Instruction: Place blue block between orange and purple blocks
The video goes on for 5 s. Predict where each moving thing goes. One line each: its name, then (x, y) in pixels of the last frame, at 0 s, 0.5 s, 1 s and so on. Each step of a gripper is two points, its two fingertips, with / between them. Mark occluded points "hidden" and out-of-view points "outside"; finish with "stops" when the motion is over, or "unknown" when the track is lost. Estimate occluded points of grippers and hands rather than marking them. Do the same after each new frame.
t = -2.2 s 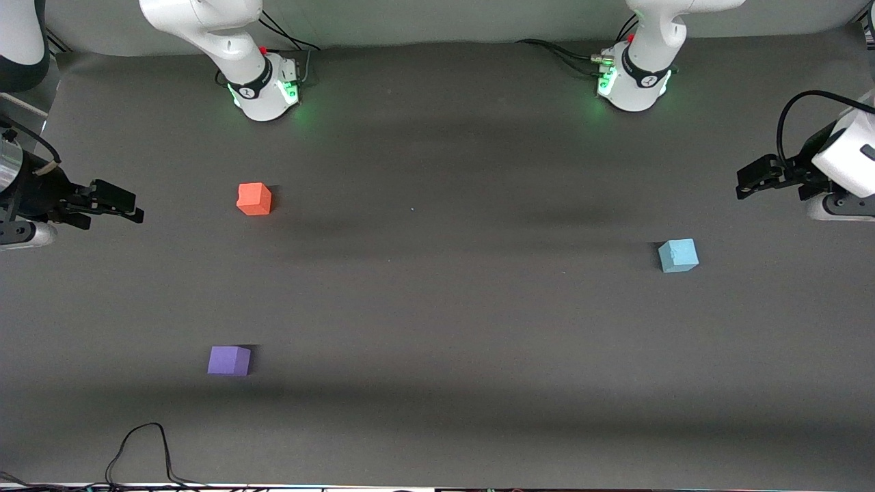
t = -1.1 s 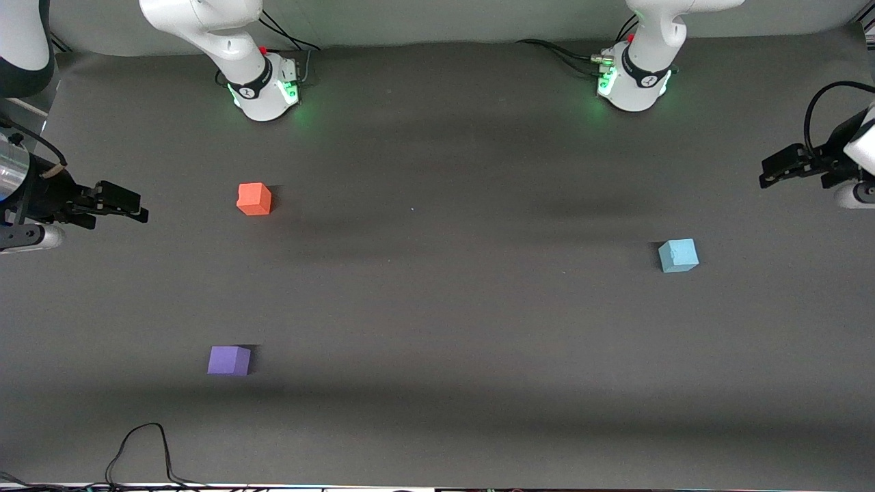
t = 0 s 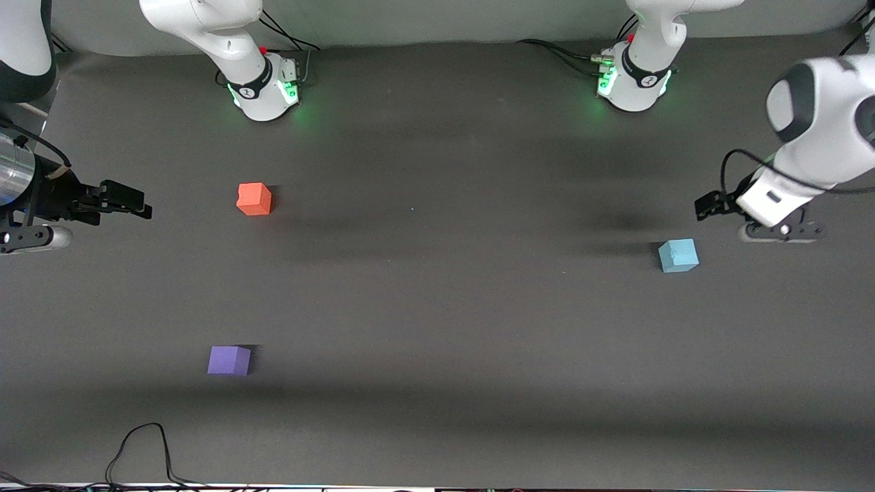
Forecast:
light blue block: (678, 256) (678, 256) (678, 256) (681, 256) (702, 259) (683, 253) (533, 244) (439, 234) (418, 239) (416, 248) (416, 249)
robot's left gripper: (700, 217)/(744, 217) (673, 250)/(712, 251) (662, 253)/(698, 254) (666, 254)/(687, 254) (682, 258)/(704, 258) (678, 250)/(705, 249) (516, 239)/(542, 238) (412, 223)/(436, 224) (404, 242)/(425, 243) (405, 246)/(425, 246) (396, 243)/(431, 244)

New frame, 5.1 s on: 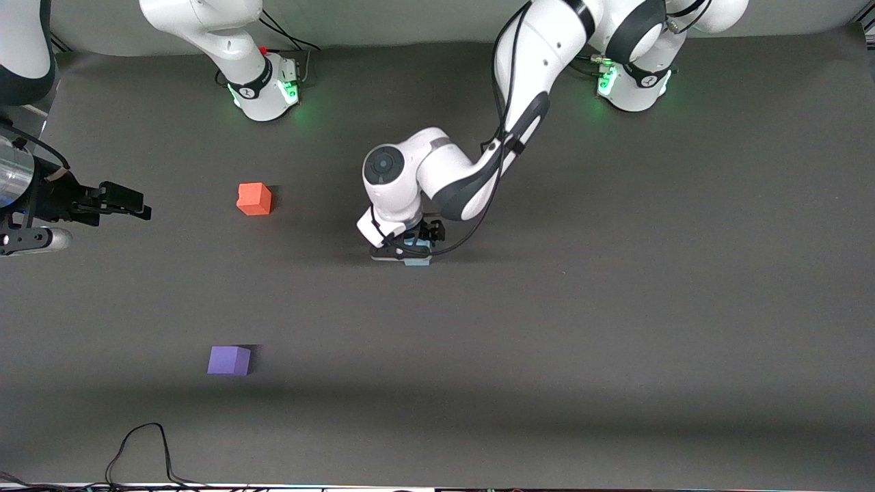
light blue block: (416, 249) (416, 249) (416, 249) (416, 249) (416, 249) (416, 249) (416, 249) (413, 248) (376, 236) (338, 223) (275, 215)
robot's left gripper: (395, 242)/(431, 242) (464, 260)/(511, 256) (640, 249)/(689, 247) (733, 214)/(787, 217) (749, 192)/(807, 195) stops
robot's right gripper: (100, 221)/(148, 215) (102, 221)/(150, 214) (171, 222)/(221, 218) (332, 210)/(382, 212) (376, 227)/(421, 229) (387, 246)/(426, 247) (394, 256)/(429, 258) (405, 248)/(438, 248) (407, 248)/(427, 248) (355, 201)/(382, 202) (266, 214)/(294, 214)

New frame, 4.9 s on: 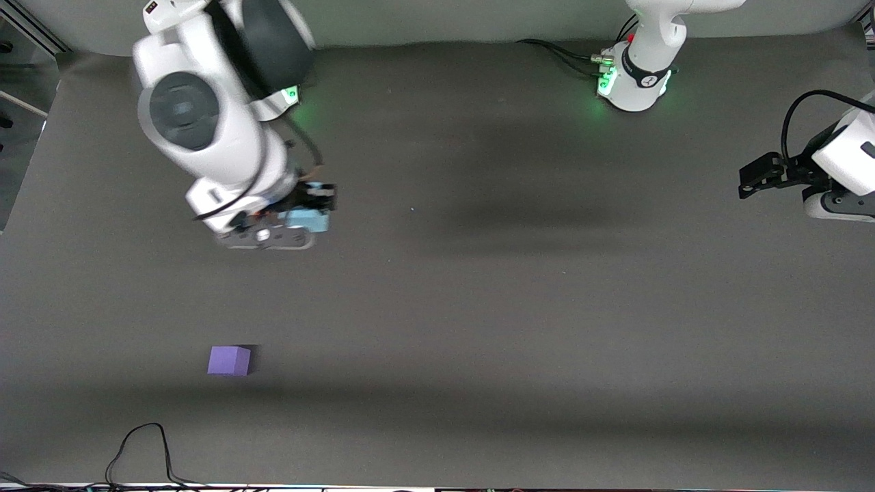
light blue block: (308, 213) (160, 217) (116, 230) (157, 253) (203, 265) (241, 275) stops
robot's right gripper: (293, 208)/(322, 209) (140, 219)/(168, 217) (93, 228)/(120, 226) (162, 262)/(184, 261) (215, 274)/(234, 272) (235, 277)/(253, 275) (227, 279)/(258, 277) (182, 258)/(221, 254) (122, 214)/(170, 208) (98, 210)/(145, 206) (87, 226)/(132, 221)

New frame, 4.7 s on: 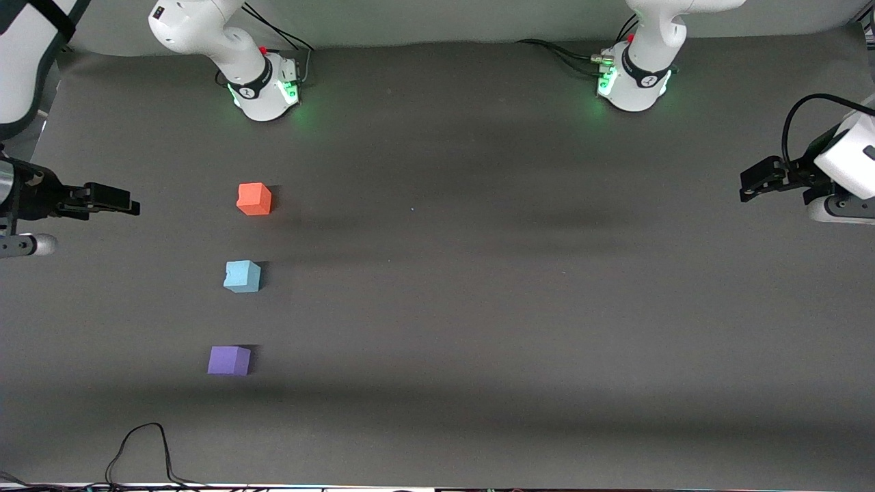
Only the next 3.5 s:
robot's right gripper: (90, 214)/(137, 209) (84, 237)/(128, 231) (65, 248)/(107, 242) (65, 248)/(107, 242) (66, 248)/(107, 243) (58, 247)/(102, 241) (58, 189)/(104, 181) (61, 194)/(109, 187)

